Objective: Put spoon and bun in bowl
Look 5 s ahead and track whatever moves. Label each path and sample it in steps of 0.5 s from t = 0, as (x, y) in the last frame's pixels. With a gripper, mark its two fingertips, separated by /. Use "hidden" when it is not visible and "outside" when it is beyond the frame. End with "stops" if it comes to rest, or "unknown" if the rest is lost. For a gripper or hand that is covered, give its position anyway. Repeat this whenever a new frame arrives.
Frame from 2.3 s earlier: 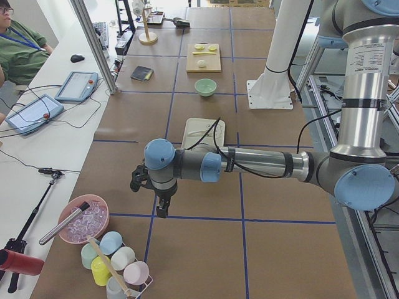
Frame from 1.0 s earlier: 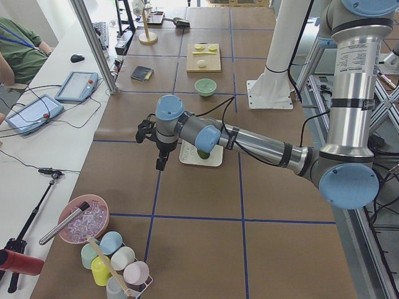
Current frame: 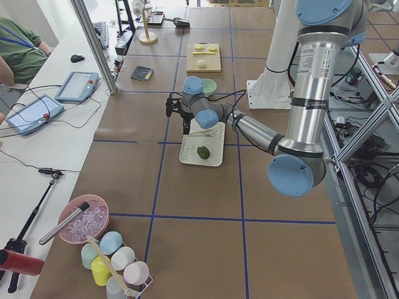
white spoon: (202, 133) (202, 133) (202, 133) (202, 133) (202, 133) (202, 132) (202, 128) (201, 113) (201, 105) (200, 99) (200, 92)
robot's left gripper: (185, 134)/(186, 119) (189, 134)/(189, 121) (193, 137)/(193, 126) (196, 138)/(196, 129) (197, 138)/(197, 129) (197, 136)/(197, 132) (197, 132)/(197, 130) (197, 116)/(197, 114) (197, 100)/(196, 98) (196, 96)/(195, 93) (195, 95)/(194, 92)
robot's right gripper: (188, 5)/(188, 1) (187, 5)/(187, 2) (185, 8)/(187, 5) (186, 12)/(188, 9) (187, 16)/(189, 13) (187, 22)/(190, 18) (187, 31)/(190, 26) (191, 45)/(194, 40) (199, 59)/(201, 53) (202, 66)/(203, 59) (202, 66)/(203, 61)

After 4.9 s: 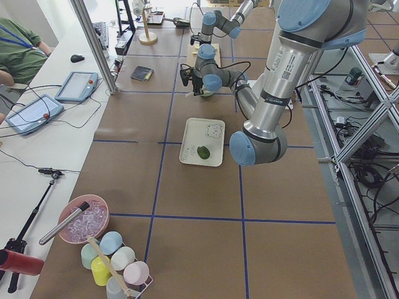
robot's left gripper: (195, 95)/(195, 93) (196, 89)/(195, 87) (200, 85)/(199, 83) (201, 84)/(200, 81) (195, 88)/(189, 76) (186, 94)/(183, 81) (174, 97)/(173, 84) (163, 108)/(164, 95) (153, 125)/(158, 111) (147, 156)/(155, 141) (152, 194)/(161, 175)
robot's right gripper: (202, 66)/(203, 60) (201, 65)/(201, 62) (199, 62)/(199, 60) (197, 61)/(197, 59) (196, 61)/(197, 60) (197, 66)/(197, 65) (203, 76)/(204, 75) (205, 80)/(206, 78) (204, 79)/(206, 75) (199, 68)/(201, 63) (193, 48)/(193, 42)

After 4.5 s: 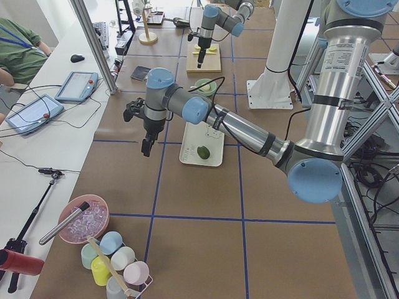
robot's left gripper: (147, 155)/(155, 140) (152, 193)/(161, 174) (161, 210)/(170, 190) (162, 211)/(170, 190) (162, 211)/(171, 191) (165, 214)/(173, 193) (167, 216)/(175, 195) (168, 218)/(176, 197) (168, 218)/(176, 197) (169, 217)/(177, 196) (173, 217)/(180, 195)
robot's right gripper: (199, 68)/(201, 63) (193, 48)/(193, 42) (187, 26)/(187, 20) (189, 11)/(188, 7) (193, 5)/(192, 1) (198, 5)/(197, 1) stops

